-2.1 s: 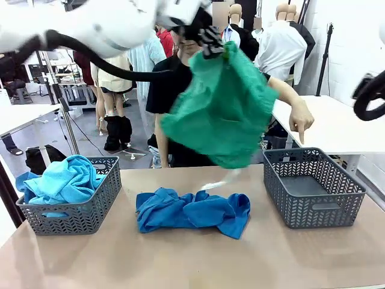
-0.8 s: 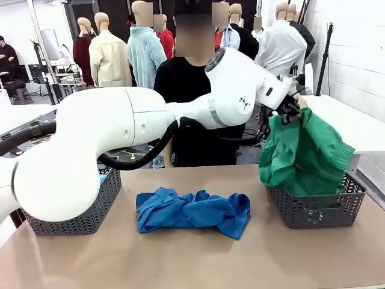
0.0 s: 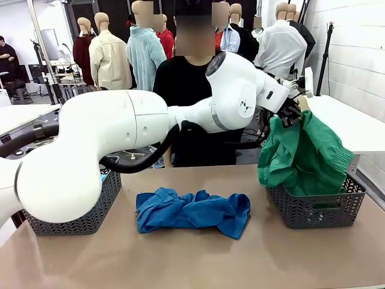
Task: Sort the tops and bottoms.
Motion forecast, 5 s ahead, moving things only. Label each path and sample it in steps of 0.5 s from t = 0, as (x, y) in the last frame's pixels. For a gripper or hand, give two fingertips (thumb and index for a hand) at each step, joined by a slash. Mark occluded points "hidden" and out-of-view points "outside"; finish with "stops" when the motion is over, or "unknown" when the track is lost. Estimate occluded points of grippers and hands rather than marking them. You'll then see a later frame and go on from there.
green shorts: (304, 160) (303, 175) (305, 179) (303, 176) stops
hand on the right: (294, 130)/(302, 143) (292, 128)/(300, 141) (292, 128)/(300, 141) (291, 127)/(299, 141) (291, 127)/(298, 141) (291, 126)/(298, 141) (255, 138)/(258, 145) (240, 165)/(244, 175) stops
robot's left gripper: (305, 117)/(305, 116) (303, 158)/(303, 157) (305, 174)/(305, 170) (298, 162)/(298, 147) (278, 128)/(276, 107) (227, 134)/(220, 114) (235, 127)/(228, 107) (202, 102)/(193, 83) (127, 88)/(110, 65) (69, 104)/(38, 86) (83, 107)/(55, 88)
robot's right gripper: outside outside outside outside outside outside outside outside (384, 93)/(343, 83) (291, 106)/(260, 111) (294, 102)/(262, 107)

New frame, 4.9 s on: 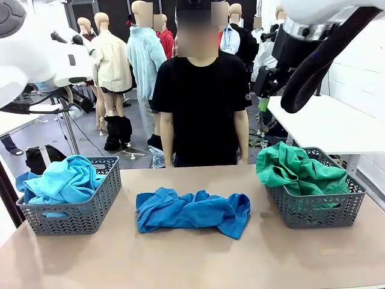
robot's left gripper: (82, 107)/(54, 88) (82, 106)/(53, 86) (79, 106)/(50, 87) (8, 111)/outside outside outside outside stops
robot's right gripper: (293, 104)/(262, 109) (283, 104)/(253, 110) (233, 141)/(211, 154) (230, 159)/(214, 175) (227, 171)/(212, 186) (227, 170)/(211, 186) (226, 171)/(211, 186) (216, 191)/(202, 207) (215, 201)/(201, 217) (212, 205)/(204, 216) (207, 204)/(206, 206)

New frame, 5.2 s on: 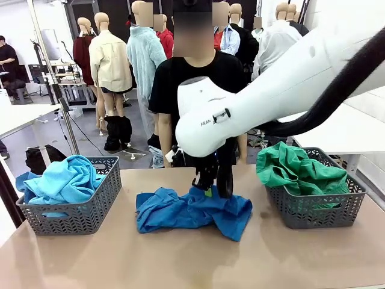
dark blue shirt: (196, 211) (200, 195) (210, 178) (219, 161) (200, 154) (194, 153) (208, 152) (196, 152) (200, 152) (200, 150) (177, 135)
hand on the left: (171, 171)/(168, 181) (171, 171)/(168, 181) (171, 171)/(168, 181) (171, 171)/(168, 181) outside (142, 133)/(139, 143) (86, 133)/(77, 144) (88, 138)/(81, 154) (88, 139)/(81, 154) (91, 135)/(85, 149) (94, 129)/(87, 143)
robot's right gripper: (208, 194)/(208, 195) (216, 155)/(215, 156) (215, 81)/(214, 82) (201, 29)/(199, 30) outside outside outside outside outside outside outside

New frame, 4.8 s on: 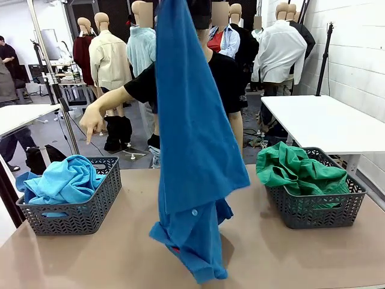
dark blue shirt: (197, 148) (148, 116) (97, 94) (101, 94) (106, 93) (102, 95) (86, 99) (77, 129) (74, 132) (74, 130) (83, 132)
hand on the left: (94, 129)/(88, 144) (94, 128)/(87, 141) outside outside outside outside outside (106, 125)/(98, 136) outside outside (122, 116)/(113, 128)
robot's right gripper: outside outside outside outside outside outside outside (40, 6)/(39, 4) (38, 1)/outside (39, 3)/(38, 2) (60, 16)/(60, 15)

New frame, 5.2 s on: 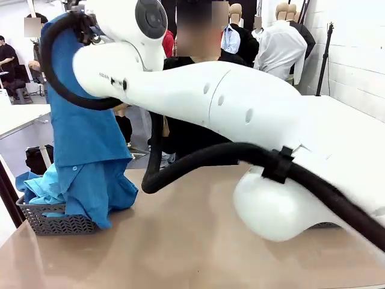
dark blue shirt: (91, 132) (94, 150) (97, 168) (98, 175) (100, 181) (102, 189) (104, 192) (104, 193) (103, 193) (104, 191) (104, 190)
hand on the left: (122, 116)/(113, 128) outside outside outside outside outside outside outside outside (174, 170)/(170, 180) (174, 170)/(170, 180)
robot's right gripper: (77, 20)/(77, 19) (70, 83)/(70, 82) (73, 104)/(73, 103) (71, 101)/(71, 100) (69, 127)/(69, 126) (92, 174)/(91, 173) (94, 183)/(93, 183) (93, 188)/(93, 187) (91, 188)/(89, 182) (99, 172)/(90, 157) (110, 158)/(92, 148)

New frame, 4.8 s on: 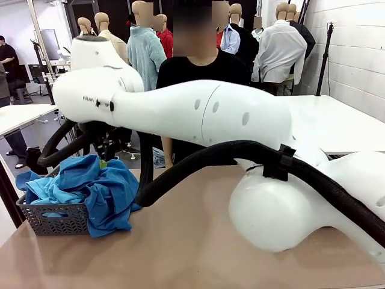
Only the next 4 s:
robot's left gripper: outside outside outside outside (27, 147)/(0, 133) (16, 144)/outside (45, 153)/(20, 141) (85, 173)/(65, 160) (83, 173)/(62, 161)
robot's right gripper: (102, 166)/(88, 153) (134, 146)/(110, 144) (137, 144)/(113, 143) (177, 112)/(158, 125) (181, 105)/(160, 114) (181, 105)/(161, 116) (222, 101)/(203, 112) (233, 100)/(213, 110) (240, 116)/(219, 126)

